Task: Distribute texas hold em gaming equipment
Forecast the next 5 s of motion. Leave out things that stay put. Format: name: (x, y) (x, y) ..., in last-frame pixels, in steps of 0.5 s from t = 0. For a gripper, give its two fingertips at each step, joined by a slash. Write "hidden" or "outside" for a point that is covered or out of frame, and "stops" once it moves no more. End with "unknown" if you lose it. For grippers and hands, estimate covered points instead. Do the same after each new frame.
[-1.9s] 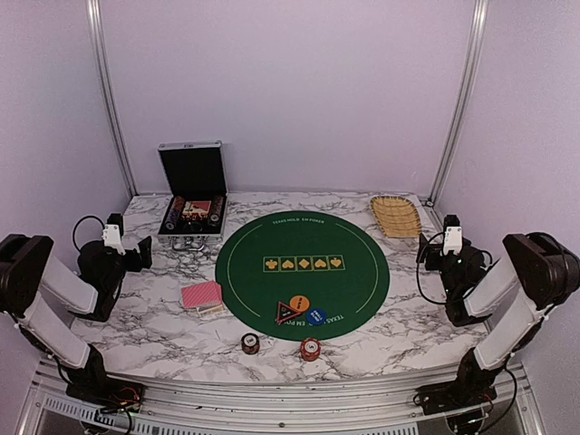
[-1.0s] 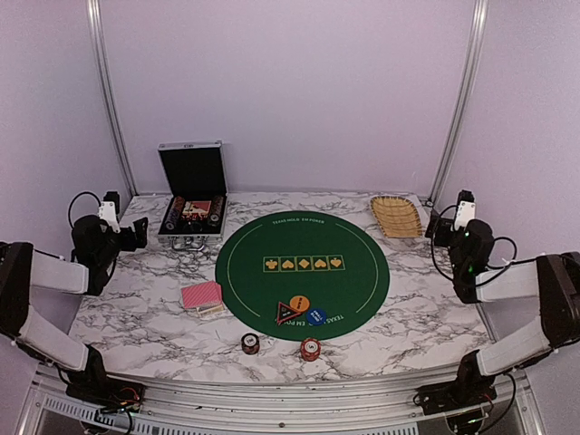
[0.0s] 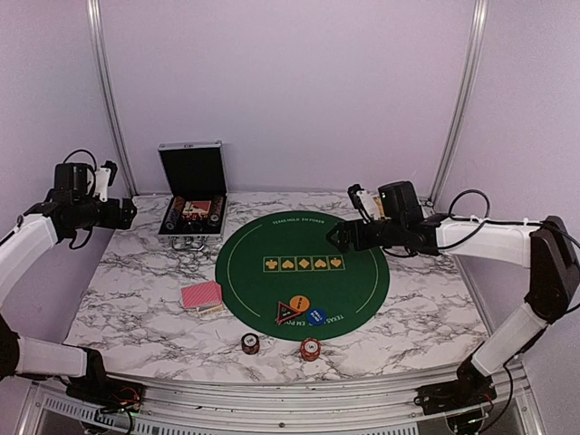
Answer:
red and black triangular marker: (286, 313) (286, 313) (286, 313) (286, 313) hidden hidden hidden (280, 308) (270, 303) (255, 293) (243, 280)
robot's left gripper: (105, 207)/(136, 211) (105, 208)/(135, 212) (107, 215)/(137, 221) (108, 219)/(137, 226) (107, 215)/(136, 221) (107, 213)/(136, 218) (107, 212)/(136, 218) (107, 212)/(136, 217) (106, 211)/(136, 216) (107, 209)/(136, 215) (110, 214)/(138, 221)
robot's right gripper: (328, 237)/(355, 232) (292, 280)/(318, 262) (284, 317)/(298, 298) (283, 323)/(292, 309) (279, 316)/(283, 308) (271, 314)/(283, 299) (286, 321)/(300, 305) (284, 319)/(294, 308) (279, 313)/(286, 306) (264, 303)/(270, 297) (253, 288)/(258, 283)

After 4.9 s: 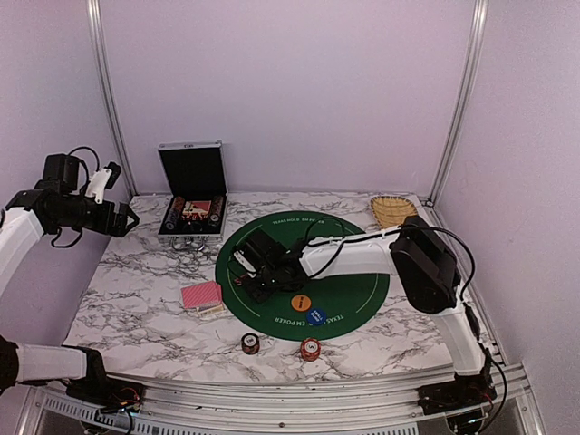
red and black triangular marker: (244, 281) (238, 271) stops
robot's right gripper: (253, 289)/(259, 284) (243, 278)/(249, 274) (248, 279)/(269, 266) (293, 311)/(319, 295) (295, 310)/(316, 298) (293, 302)/(307, 295) (298, 295)/(317, 286) (308, 298)/(321, 293) (311, 295)/(320, 293) (309, 281)/(317, 279) (306, 261)/(313, 260)

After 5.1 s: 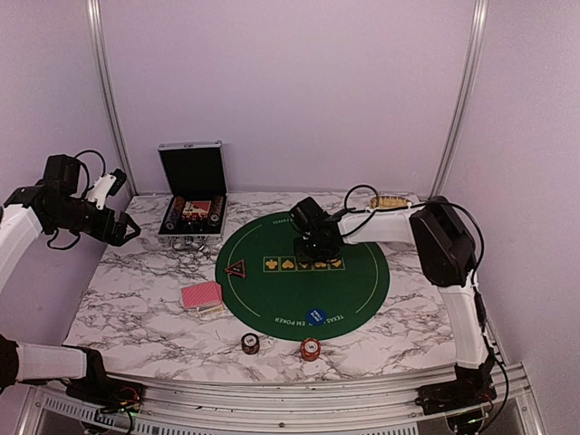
robot's left gripper: (114, 221)/(139, 232) (113, 219)/(138, 230) (112, 220)/(138, 231) (113, 220)/(138, 232) (113, 220)/(138, 232) (113, 223)/(138, 235) (121, 234)/(142, 251) (148, 263)/(163, 287) (165, 281)/(174, 308) (173, 244)/(183, 274) (148, 219)/(171, 247)
robot's right gripper: (305, 256)/(312, 255) (300, 244)/(307, 244) (296, 245)/(311, 242) (288, 273)/(308, 262) (297, 314)/(313, 300) (304, 318)/(320, 304) (307, 321)/(322, 308) (316, 320)/(330, 307) (306, 299)/(332, 281) (301, 254)/(336, 240) (310, 237)/(345, 231)

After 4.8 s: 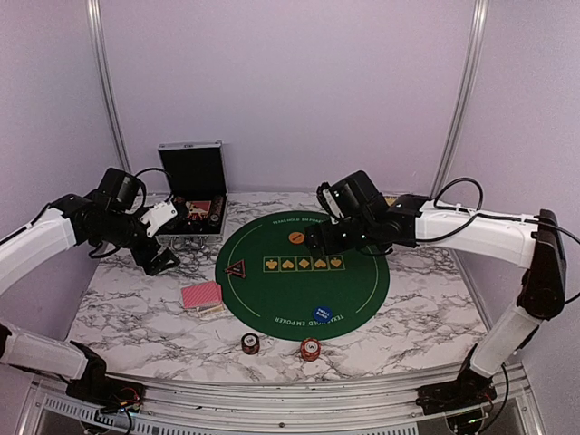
robot's left gripper: (161, 233)/(177, 263) (154, 243)/(175, 270) (172, 270)/(182, 301) (179, 278)/(183, 310) (184, 281)/(185, 313) (185, 285)/(186, 316) (187, 286)/(188, 316) (189, 286)/(191, 316) stops
robot's right gripper: (306, 241)/(341, 232) (313, 237)/(347, 232) (302, 237)/(335, 232) (294, 251)/(328, 243) (291, 251)/(324, 243) (291, 252)/(324, 244) stops

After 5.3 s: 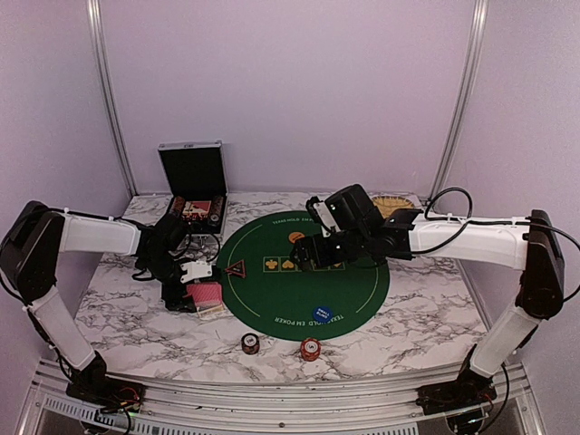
red-backed card deck: (202, 295) (204, 293) (204, 293) (203, 290) (204, 286) (209, 279) (213, 277) stops
robot's left gripper: (192, 285)/(194, 311) (192, 288)/(193, 307) (192, 288)/(194, 307) (191, 285)/(193, 304) (192, 282)/(194, 302) (196, 277)/(198, 298) (202, 274)/(204, 295) (204, 274)/(206, 295) (205, 274)/(207, 296) (216, 264)/(219, 299) (222, 265)/(223, 298)
robot's right gripper: (291, 257)/(324, 249) (290, 258)/(323, 249) (286, 262)/(318, 253) (276, 267)/(306, 261) (264, 267)/(292, 266) (242, 274)/(263, 282) (227, 267)/(241, 279) (220, 270)/(229, 281) (219, 274)/(221, 278) stops

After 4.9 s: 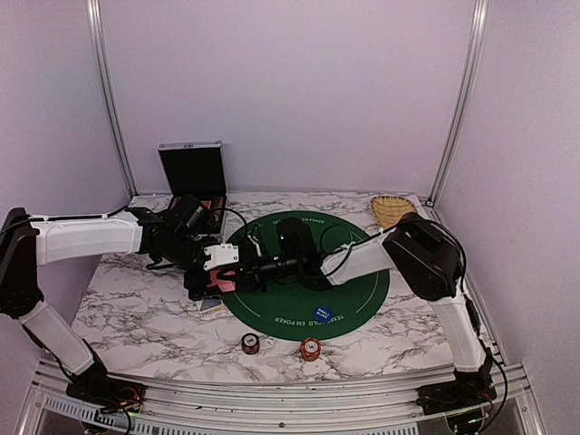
robot's left gripper: (221, 264)/(223, 299) (224, 269)/(224, 293) (224, 266)/(225, 296) (220, 265)/(220, 300) (219, 277)/(219, 300) (221, 274)/(221, 296) (221, 271)/(221, 293) (225, 262)/(226, 296) (227, 263)/(227, 296) (226, 268)/(226, 296) (226, 269)/(226, 292)
robot's right gripper: (218, 277)/(220, 281) (219, 275)/(221, 279) (220, 277)/(222, 280) (224, 280)/(226, 283) (226, 282)/(227, 286) (223, 279)/(228, 289) (220, 276)/(222, 281) stops

